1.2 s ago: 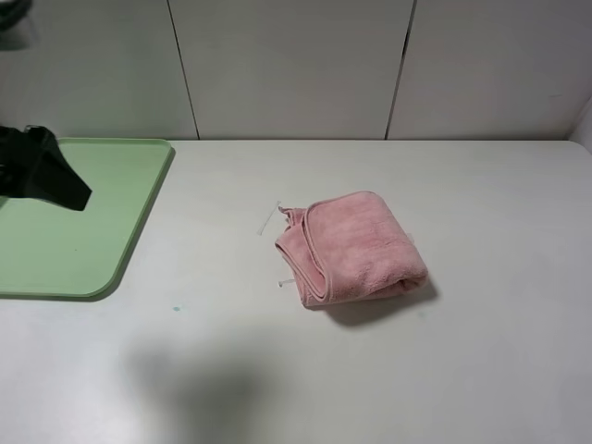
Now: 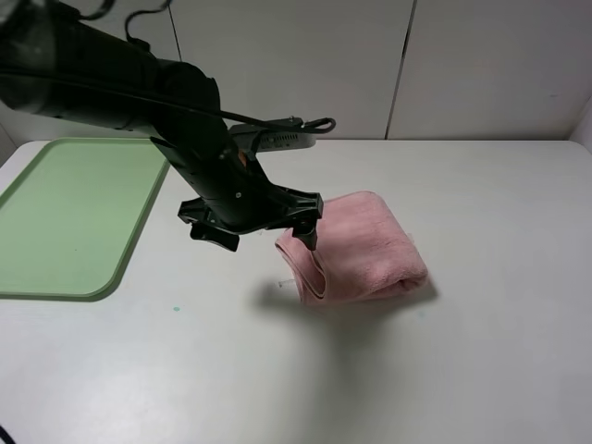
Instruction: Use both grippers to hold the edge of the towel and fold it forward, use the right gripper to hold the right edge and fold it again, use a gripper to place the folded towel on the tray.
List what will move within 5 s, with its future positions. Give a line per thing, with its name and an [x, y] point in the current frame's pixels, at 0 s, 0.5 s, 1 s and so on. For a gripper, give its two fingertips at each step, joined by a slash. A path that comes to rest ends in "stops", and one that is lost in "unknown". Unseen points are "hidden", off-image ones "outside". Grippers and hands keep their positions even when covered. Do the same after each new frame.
pink folded towel: [352, 250] [353, 250] [354, 251] [350, 249] [344, 248] [337, 246] [293, 225] [235, 205] [172, 191] [127, 176] [109, 180]
black gripper: [233, 249]/[313, 248] [254, 255]/[328, 254] [275, 261]/[343, 261] [288, 259]/[343, 259] [293, 250]/[331, 251] [299, 242]/[319, 243] [266, 214]/[281, 216] [212, 190]/[226, 192] [147, 177]/[161, 179] [100, 167]/[113, 169] [82, 172]/[96, 174]

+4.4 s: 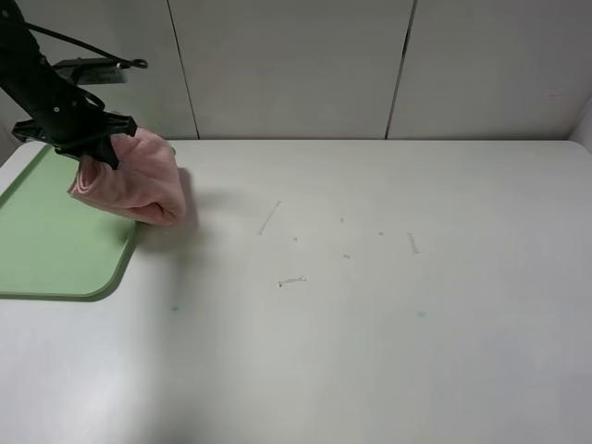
pink folded towel: [130, 176] [111, 179] [93, 182] [82, 190] [80, 196] stops
black gripper: [102, 166]/[116, 168] [84, 172]/[98, 174] [66, 177]/[80, 179] [39, 181]/[80, 181] [10, 169]/[76, 168] outside outside outside outside outside outside

